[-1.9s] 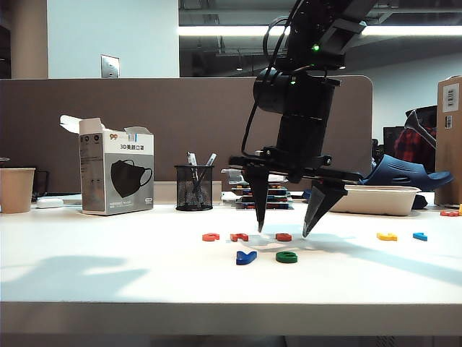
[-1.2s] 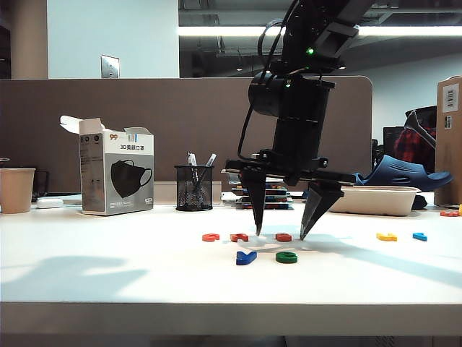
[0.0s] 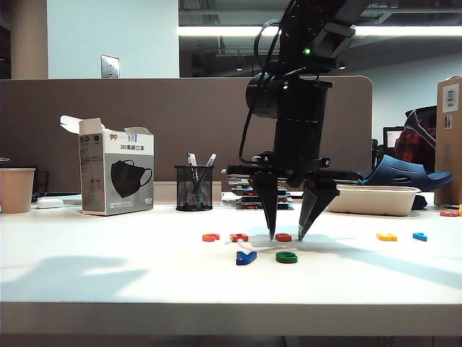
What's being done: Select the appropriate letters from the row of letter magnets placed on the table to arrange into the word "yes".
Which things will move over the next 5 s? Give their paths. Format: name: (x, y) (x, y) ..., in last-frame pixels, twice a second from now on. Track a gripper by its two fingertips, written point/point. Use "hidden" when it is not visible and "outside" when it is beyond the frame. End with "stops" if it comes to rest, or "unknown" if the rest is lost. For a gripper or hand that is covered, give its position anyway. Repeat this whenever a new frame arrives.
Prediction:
red letter s magnet: (284, 237) (284, 237) (284, 237) (284, 237) (284, 237) (282, 237) (280, 237) (279, 237) (283, 238) (286, 223) (297, 196)
robot's right gripper: (269, 239)/(296, 240) (268, 238)/(296, 240) (268, 239)/(295, 240) (268, 238)/(294, 239) (269, 238)/(288, 239) (272, 238)/(286, 239) (271, 238)/(283, 238) (269, 237)/(282, 238) (275, 237)/(287, 238) (277, 221)/(290, 222) (287, 194)/(300, 196)

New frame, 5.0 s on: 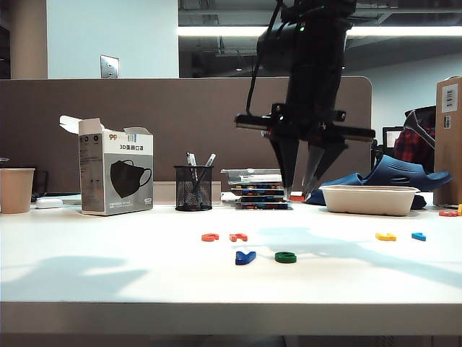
red letter s magnet: (297, 198) (305, 174) (317, 175) (333, 205) (337, 240) (327, 249) (326, 251) (328, 257) (322, 259) stops
robot's right gripper: (286, 196)/(299, 197) (293, 166)/(307, 168) (312, 168)/(327, 170) (321, 197)/(337, 199) (322, 236)/(338, 238) (313, 245)/(328, 247) (315, 246)/(331, 248) (318, 257)/(334, 258) (310, 255)/(338, 258) (309, 254)/(338, 257) (299, 225)/(326, 228)

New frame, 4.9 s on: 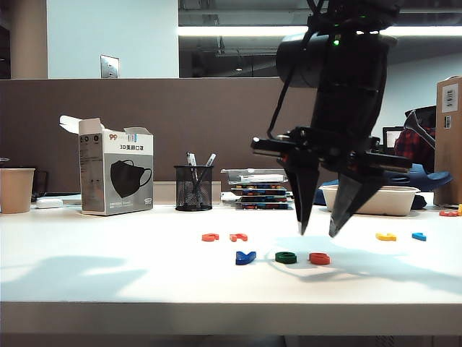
robot's right gripper: (301, 231)/(329, 234) (293, 191)/(317, 193) (356, 92)/(356, 93) outside outside outside outside outside outside outside outside

